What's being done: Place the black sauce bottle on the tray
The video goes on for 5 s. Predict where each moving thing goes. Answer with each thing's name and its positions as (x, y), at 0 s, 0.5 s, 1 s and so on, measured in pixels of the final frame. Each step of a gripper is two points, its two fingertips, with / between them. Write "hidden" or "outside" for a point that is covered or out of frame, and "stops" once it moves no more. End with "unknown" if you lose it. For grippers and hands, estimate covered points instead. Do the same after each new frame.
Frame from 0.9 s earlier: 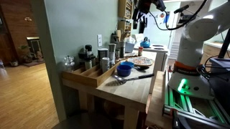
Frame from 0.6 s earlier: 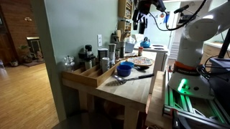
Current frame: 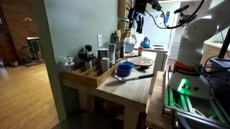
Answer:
black sauce bottle: hidden hidden hidden hidden hidden hidden hidden hidden hidden (109, 37) (103, 33)
gripper: (137, 33)/(130, 29) (126, 33)/(118, 31) (120, 37)/(113, 37) (119, 42)/(111, 43) (118, 46)/(110, 47) (116, 49)/(111, 49) (116, 51)/(111, 51) (114, 50)/(112, 51) (115, 41)/(112, 41) (111, 25)/(108, 25) (106, 18)/(103, 16)

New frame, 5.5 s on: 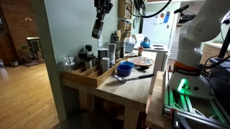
black sauce bottle: (97, 28) (97, 29) (93, 36) (88, 45) (84, 51) (84, 58) (84, 62) (84, 64) stops
gripper: (101, 20)/(98, 18) (101, 20)/(98, 18) (96, 26)/(93, 25) (90, 36)/(87, 36) (85, 42)/(82, 42) (85, 49)/(81, 49) (85, 53)/(81, 53) (84, 55)/(80, 55) (86, 57)/(82, 58) (86, 58)/(81, 59) (87, 51)/(76, 53)

